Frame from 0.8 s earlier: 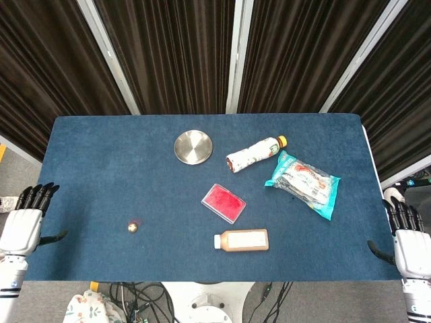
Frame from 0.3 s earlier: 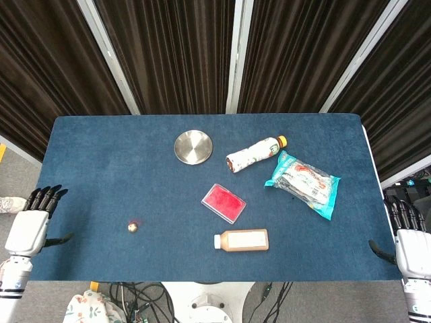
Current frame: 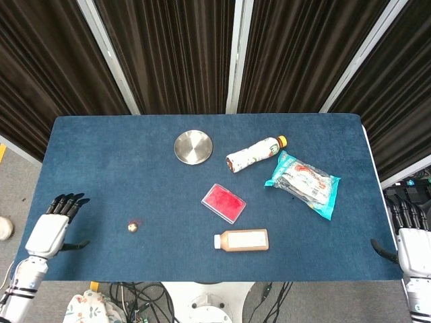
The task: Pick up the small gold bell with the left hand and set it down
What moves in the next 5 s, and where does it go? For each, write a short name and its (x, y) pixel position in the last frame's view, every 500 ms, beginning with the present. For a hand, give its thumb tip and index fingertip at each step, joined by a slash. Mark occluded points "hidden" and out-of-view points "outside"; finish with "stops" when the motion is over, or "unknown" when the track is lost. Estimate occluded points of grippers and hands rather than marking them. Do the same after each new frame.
left hand: (90, 242)/(90, 199) (110, 245)/(115, 209) (121, 242)/(126, 213) (129, 237)/(133, 216) (131, 231)/(134, 218) (132, 229)/(133, 221) (131, 229)/(132, 222) (131, 228)/(131, 222) (131, 228)/(130, 223) (130, 227)/(130, 223) (129, 223)/(128, 218)

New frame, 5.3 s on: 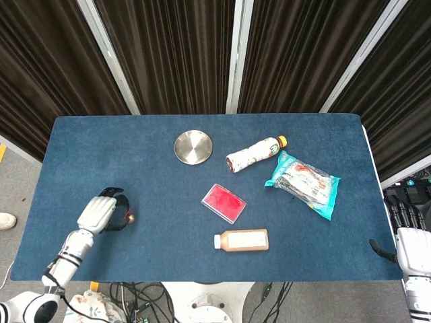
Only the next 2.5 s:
small gold bell: (130, 218) (121, 210) (114, 199) (127, 209) (130, 211) (130, 212)
left hand: (128, 219)/(127, 214) (120, 210)/(119, 205) (114, 203)/(111, 199) (126, 209)/(125, 203) (130, 212)/(130, 202) (131, 214)/(134, 197)

